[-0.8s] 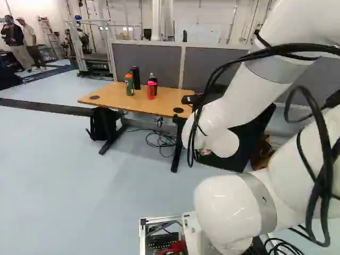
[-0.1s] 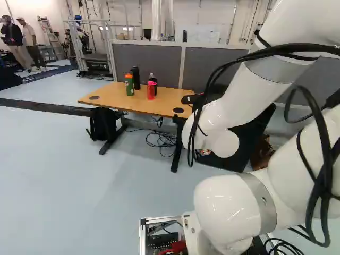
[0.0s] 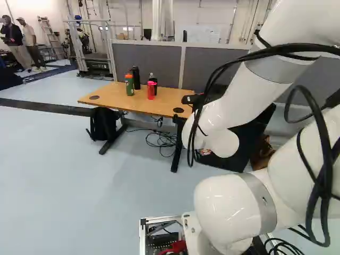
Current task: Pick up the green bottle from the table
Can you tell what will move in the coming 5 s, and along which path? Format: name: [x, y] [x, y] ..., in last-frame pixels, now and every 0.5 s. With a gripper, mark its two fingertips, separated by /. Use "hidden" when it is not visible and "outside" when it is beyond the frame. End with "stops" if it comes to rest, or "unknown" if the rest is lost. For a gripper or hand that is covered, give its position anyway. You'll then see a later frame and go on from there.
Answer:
green bottle with orange cap: [129, 84] [129, 84] [141, 85] [152, 89] [159, 95] [167, 101] [171, 103] [171, 103] [171, 103] [171, 103] hidden
robot's right gripper: [174, 114]/[197, 113] [174, 114]/[197, 113] [174, 114]/[197, 113] [174, 114]/[197, 113] [174, 114]/[197, 113] [174, 114]/[197, 113] [168, 110]/[190, 109] [164, 106]/[185, 105] [163, 106]/[183, 105] [161, 103]/[180, 102] [159, 100]/[177, 99]

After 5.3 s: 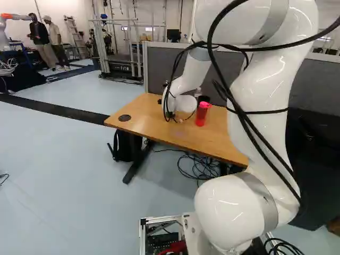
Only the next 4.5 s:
green bottle with orange cap: hidden hidden hidden hidden hidden [169, 96] [173, 100] [179, 107] [183, 114] [187, 122]
robot's right gripper: [159, 100]/[177, 99] [163, 99]/[171, 99] [163, 97]/[171, 96] [162, 93]/[171, 93] [161, 91]/[171, 90] [162, 92]/[171, 91] [165, 94]/[174, 94] [171, 101]/[181, 100] [176, 108]/[187, 108] [179, 112]/[189, 112]

